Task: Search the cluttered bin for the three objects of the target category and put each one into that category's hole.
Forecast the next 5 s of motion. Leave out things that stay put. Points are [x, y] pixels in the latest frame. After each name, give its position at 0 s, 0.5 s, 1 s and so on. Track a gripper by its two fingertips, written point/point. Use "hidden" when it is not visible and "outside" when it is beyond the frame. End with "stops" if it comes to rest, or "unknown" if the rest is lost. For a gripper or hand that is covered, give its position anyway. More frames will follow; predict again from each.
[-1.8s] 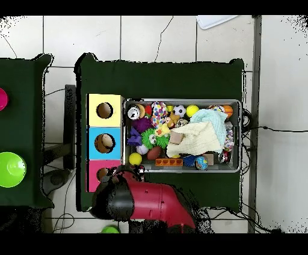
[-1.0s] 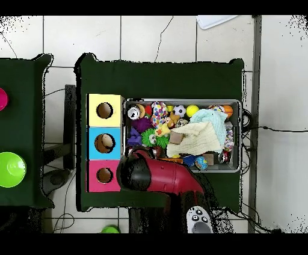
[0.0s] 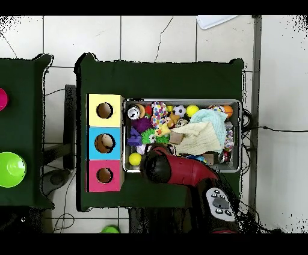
cream knitted cloth: [195, 139] [195, 139] [195, 139] [195, 139] [195, 139] [195, 139] [193, 141] [191, 145] [189, 146] [190, 146] [192, 144]
wooden cube: [176, 138] [176, 138] [176, 138] hidden hidden hidden [176, 138] [178, 141] [179, 143] stops
gripper: [157, 143]/[167, 143] [159, 143]/[168, 142] [163, 139]/[173, 138] [170, 132]/[179, 131] [178, 123]/[187, 120] [190, 121]/[200, 119] [201, 129]/[210, 127] [206, 143]/[216, 141] [209, 152]/[218, 150] [209, 147]/[217, 143] [209, 138]/[215, 132]

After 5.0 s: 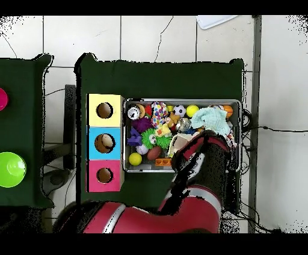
cream knitted cloth: [192, 144] [194, 143] [195, 143] [195, 143] [188, 144] [183, 144] [177, 144] [171, 144] [161, 143] [152, 144] [148, 145]
light blue knitted cloth: [212, 123] [212, 122] [213, 123] [213, 126] [209, 126] [207, 128] [203, 130] [196, 133] [182, 135] [170, 137] [166, 139]
wooden cube: [180, 143] [181, 143] [182, 142] [181, 142] [175, 141] [172, 141] [169, 139] [164, 140] hidden hidden hidden
gripper: [209, 138]/[214, 132] [214, 132]/[215, 132] [219, 130]/[219, 130] [212, 137]/[212, 137] [201, 138]/[201, 138] [194, 140]/[194, 140] [181, 142]/[181, 142] [173, 141]/[173, 141] [157, 140]/[157, 140] [141, 143]/[141, 143] [139, 146]/[139, 146]

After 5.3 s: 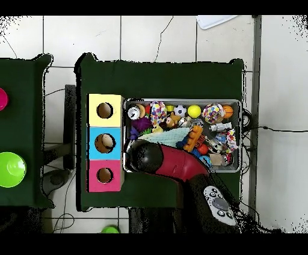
cream knitted cloth: [148, 146] [146, 151] [149, 150] [154, 148] [154, 149] [155, 150] [160, 147] [164, 143] [168, 143] [169, 144] [170, 145]
light blue knitted cloth: [165, 139] [160, 142] [162, 141] [165, 140] [165, 141] [166, 141] [169, 138] [172, 133] [175, 135] stops
gripper: [138, 146]/[138, 146] [136, 153]/[136, 153] [142, 152]/[142, 152] [156, 151]/[156, 151] [156, 152]/[163, 153] [158, 153]/[167, 155] [165, 147]/[174, 148] [172, 138]/[182, 138] [179, 128]/[188, 129] [183, 120]/[193, 121] [187, 116]/[197, 117]

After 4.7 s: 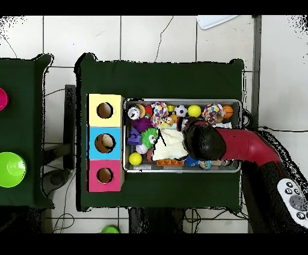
gripper: [185, 118]/[194, 119] [189, 115]/[198, 115] [192, 113]/[202, 113] [193, 115]/[202, 114] [199, 114]/[208, 114] [200, 116]/[209, 116] [198, 119]/[207, 119] [197, 121]/[206, 120] [197, 121]/[206, 120] [197, 121]/[206, 120] [196, 118]/[205, 117]

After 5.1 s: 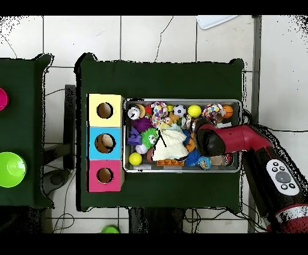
gripper: [196, 118]/[205, 117] [197, 118]/[197, 118] [197, 118]/[198, 118] [196, 117]/[205, 116] [196, 118]/[205, 116] [196, 119]/[204, 118] [199, 119]/[200, 119] [198, 119]/[198, 119] [195, 119]/[204, 117] [195, 120]/[204, 118] [196, 124]/[205, 123]

